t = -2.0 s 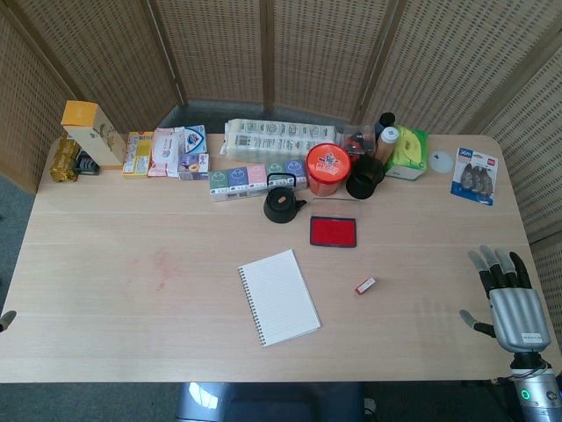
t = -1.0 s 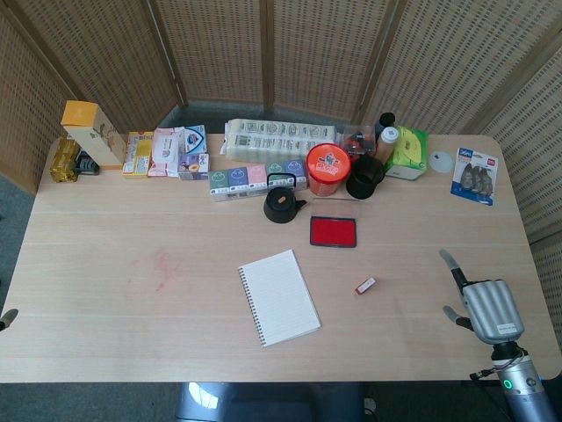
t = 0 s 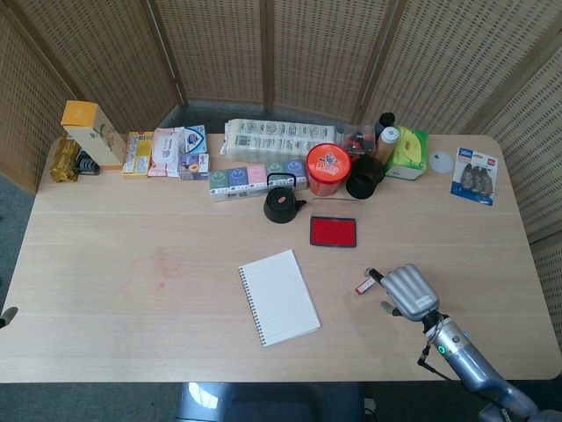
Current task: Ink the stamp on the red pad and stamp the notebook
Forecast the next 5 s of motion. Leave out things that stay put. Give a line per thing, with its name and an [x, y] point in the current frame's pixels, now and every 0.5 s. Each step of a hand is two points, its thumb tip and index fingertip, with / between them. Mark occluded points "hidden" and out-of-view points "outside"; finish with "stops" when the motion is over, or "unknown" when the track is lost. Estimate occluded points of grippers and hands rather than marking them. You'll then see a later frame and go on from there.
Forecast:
small white and red stamp: [365, 286] [365, 286] [365, 286] [366, 286] [366, 288] [364, 288] [355, 273] [351, 245] [351, 233] [347, 230] [344, 230]
right robot hand: [382, 303]/[365, 273] [378, 295]/[364, 273] [376, 293]/[366, 276] [374, 292]/[366, 277] [372, 290]/[367, 280] [370, 291]/[367, 283] [361, 276]/[358, 268] [356, 249]/[354, 239] [354, 238]/[352, 228] [352, 235]/[349, 225] [349, 235]/[346, 225]

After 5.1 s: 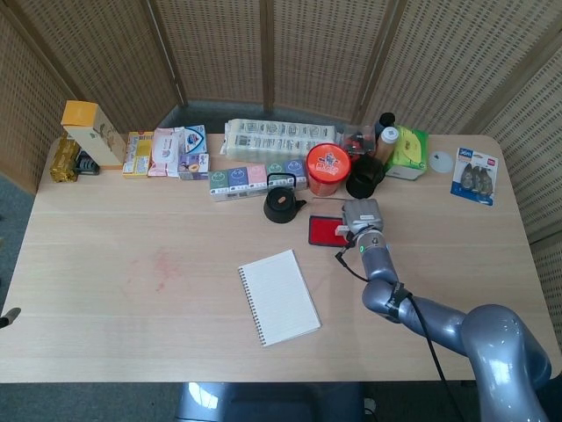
small white and red stamp: [343, 230] [343, 231] [334, 236] [306, 269] [291, 287] [280, 301] [281, 300] [282, 299] [282, 300] [284, 299] [294, 283]
right robot hand: [349, 235]/[346, 225] [349, 236]/[346, 226] [338, 241]/[335, 231] [311, 272]/[308, 263] [296, 291]/[292, 282] [285, 305]/[282, 296] [286, 304]/[282, 295] [286, 303]/[283, 294] [287, 304]/[284, 295] [289, 302]/[286, 293] [300, 288]/[296, 278]
left robot hand: [20, 309]/[1, 239] [20, 309]/[1, 239] [21, 310]/[4, 240] [21, 310]/[3, 240] [22, 311]/[5, 239] [24, 311]/[9, 240] [24, 311]/[8, 240] [24, 311]/[8, 241] stops

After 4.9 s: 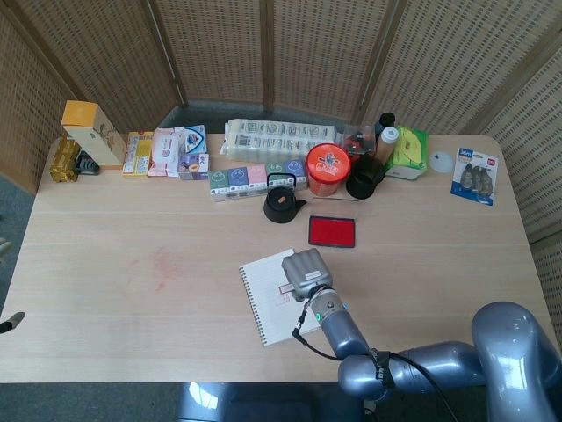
small white and red stamp: [288, 288] [319, 267] [360, 256] [390, 255] [395, 255] [396, 255] stops
right robot hand: [294, 292]/[290, 282] [326, 272]/[322, 262] [365, 262]/[363, 251] [394, 261]/[395, 249] [399, 261]/[400, 249] [400, 261]/[401, 249] [402, 263]/[402, 250] [403, 267]/[400, 250] [404, 270]/[398, 247] [415, 273]/[411, 237] [434, 295]/[445, 240]
left robot hand: [25, 313]/[11, 243] [26, 314]/[15, 243] [30, 314]/[21, 244] [34, 315]/[27, 245] [35, 316]/[29, 246] [36, 316]/[29, 246] [37, 317]/[31, 247] [37, 318]/[30, 248] [36, 318]/[29, 248] [38, 319]/[30, 249] [33, 328]/[23, 259]

